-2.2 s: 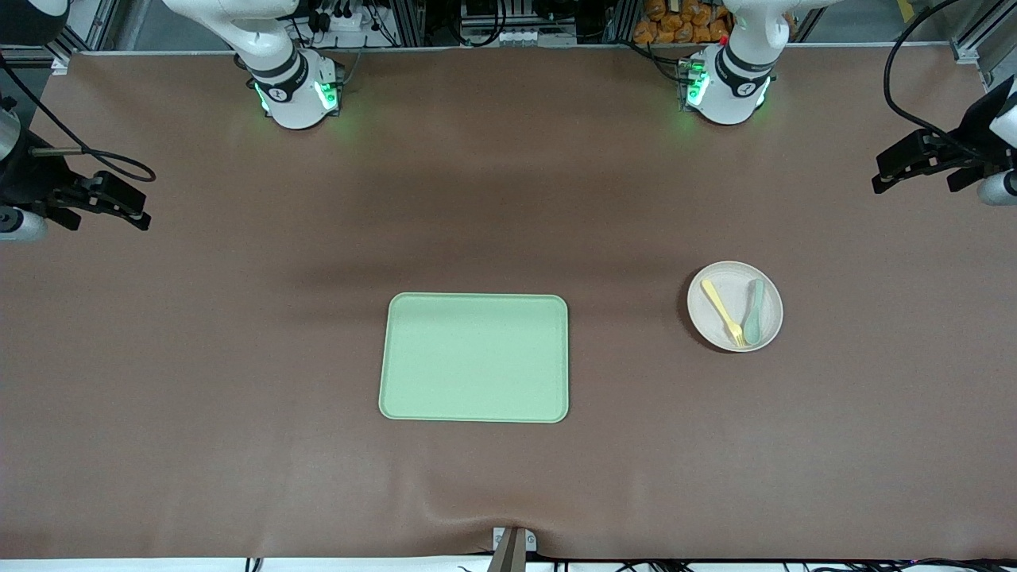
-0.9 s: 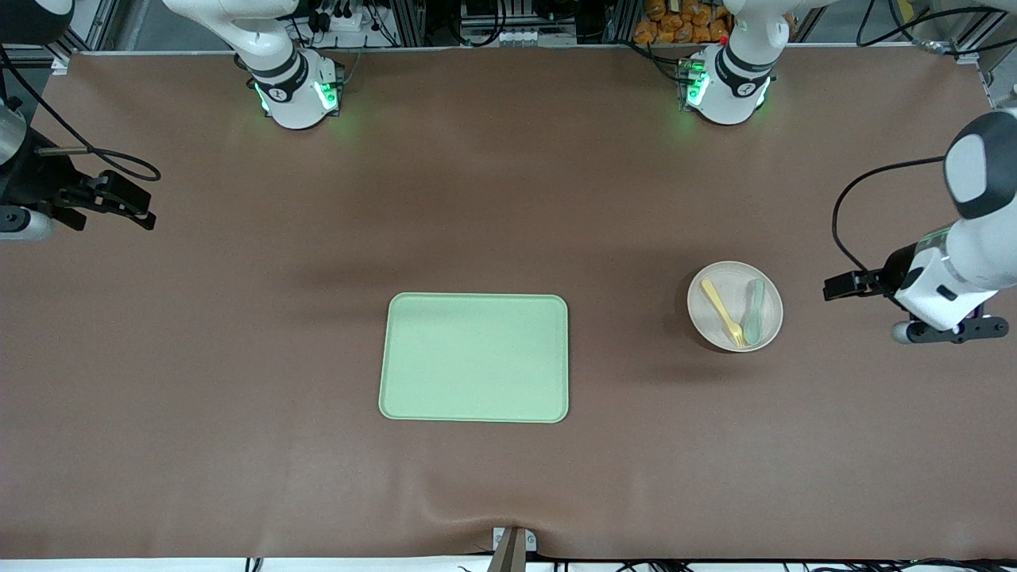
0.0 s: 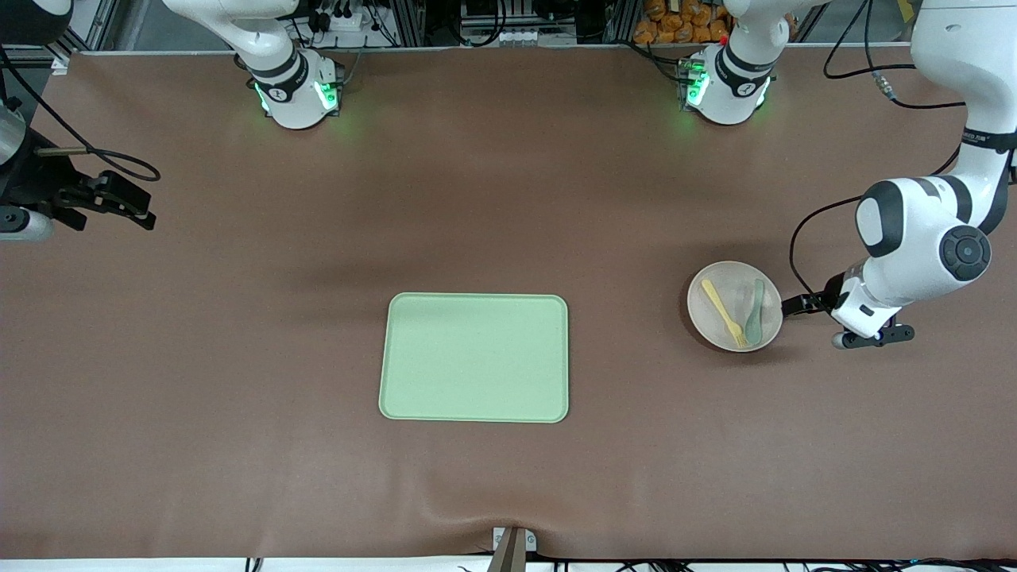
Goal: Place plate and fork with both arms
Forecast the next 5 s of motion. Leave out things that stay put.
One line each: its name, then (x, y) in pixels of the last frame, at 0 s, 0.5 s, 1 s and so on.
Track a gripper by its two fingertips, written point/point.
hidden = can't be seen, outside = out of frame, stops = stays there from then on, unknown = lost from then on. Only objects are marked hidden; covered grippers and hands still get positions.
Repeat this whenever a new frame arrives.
round beige plate: (734, 307) (734, 307) (734, 307) (734, 308) (729, 319) (725, 330) (702, 345) (645, 344) (561, 341) (531, 342) (519, 343)
yellow fork: (723, 313) (723, 313) (723, 313) (723, 314) (722, 325) (719, 338) (696, 352) (638, 350) (555, 347) (527, 348) (516, 348)
pale green spoon: (755, 311) (755, 311) (755, 311) (754, 313) (752, 322) (748, 330) (726, 342) (670, 345) (586, 346) (555, 347) (543, 348)
robot's left gripper: (785, 313)/(826, 307) (781, 314)/(816, 307) (771, 314)/(801, 308) (769, 313)/(790, 309) (770, 316)/(773, 315) (768, 319)/(770, 319) (753, 335)/(755, 335) (691, 336)/(693, 336) (608, 341)/(609, 341) (576, 343)/(578, 344) (565, 345)/(567, 346)

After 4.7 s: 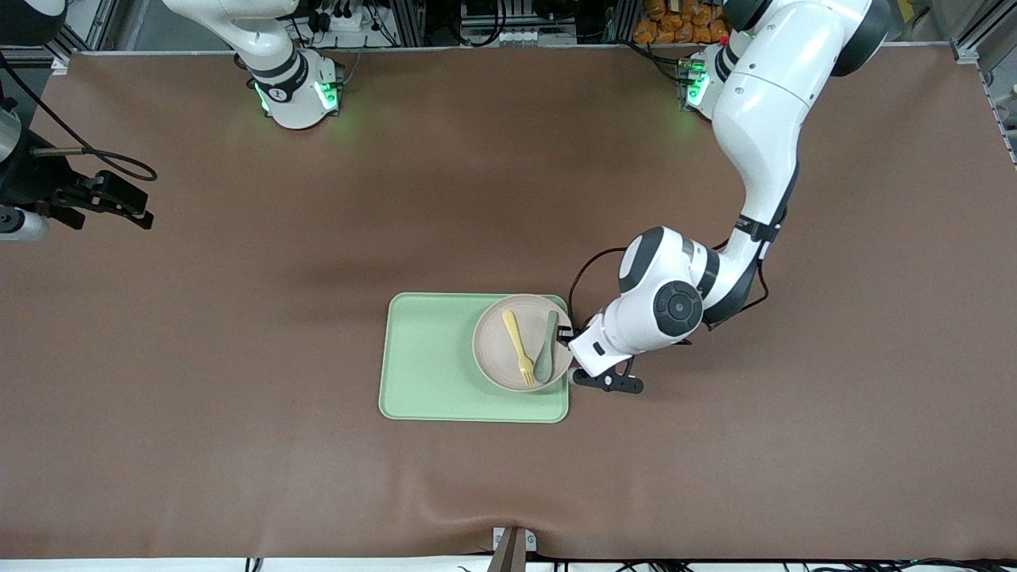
robot's left gripper: (570, 345)/(572, 345) (563, 346)/(565, 347) (560, 352)/(562, 352) (550, 350)/(564, 353) (562, 353)/(606, 362) (699, 344)/(756, 348) (793, 290)/(859, 288) (840, 260)/(906, 253) (849, 257)/(915, 249) (855, 238)/(919, 229) (855, 224)/(919, 215)
robot's right gripper: (85, 223)/(148, 223) (85, 223)/(148, 223) (83, 223)/(146, 223) (81, 224)/(144, 224) (90, 220)/(152, 219) (165, 238)/(223, 229) (265, 303)/(320, 286) (376, 356)/(425, 331) (436, 373)/(479, 345) (468, 371)/(500, 347) (478, 363)/(506, 341)

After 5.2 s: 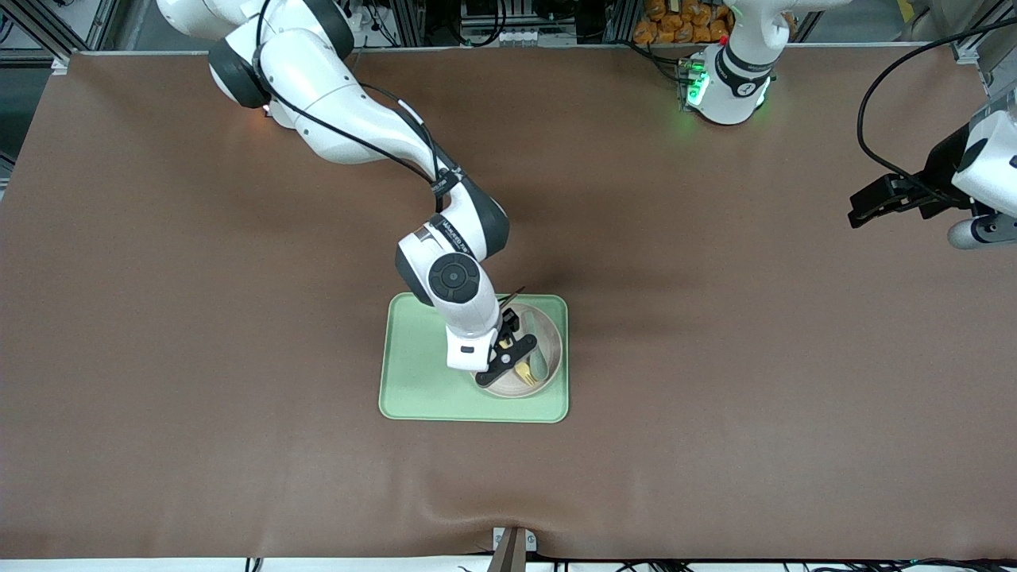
yellow fork: (510, 354) (510, 354) (510, 354) (509, 356) (507, 360) (504, 360) (494, 362) (443, 386) (423, 377) (425, 364) (429, 357)
robot's right gripper: (477, 363)/(504, 342) (479, 360)/(503, 341) (482, 359)/(506, 341) (485, 357)/(504, 342) (491, 353)/(500, 346) (489, 353)/(497, 348) (484, 351)/(492, 346) (431, 371)/(441, 367) (405, 365)/(415, 363) (420, 346)/(429, 345) (417, 343)/(433, 342)

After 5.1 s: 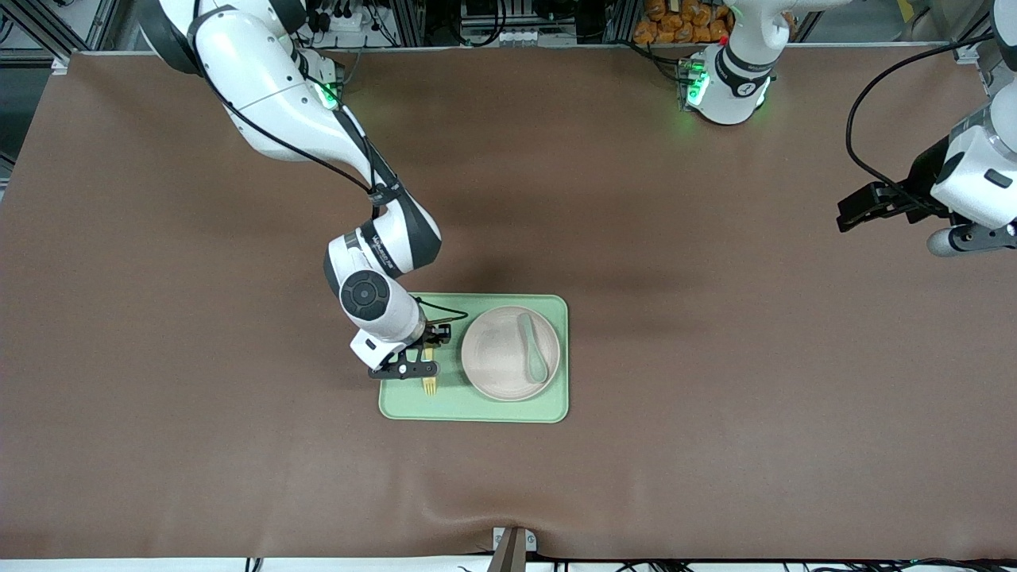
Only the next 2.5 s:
robot's right gripper: (414, 344)/(436, 342) (387, 348)/(432, 347) (304, 358)/(355, 360) (176, 326)/(233, 331) (100, 272)/(163, 277) (87, 223)/(150, 227)

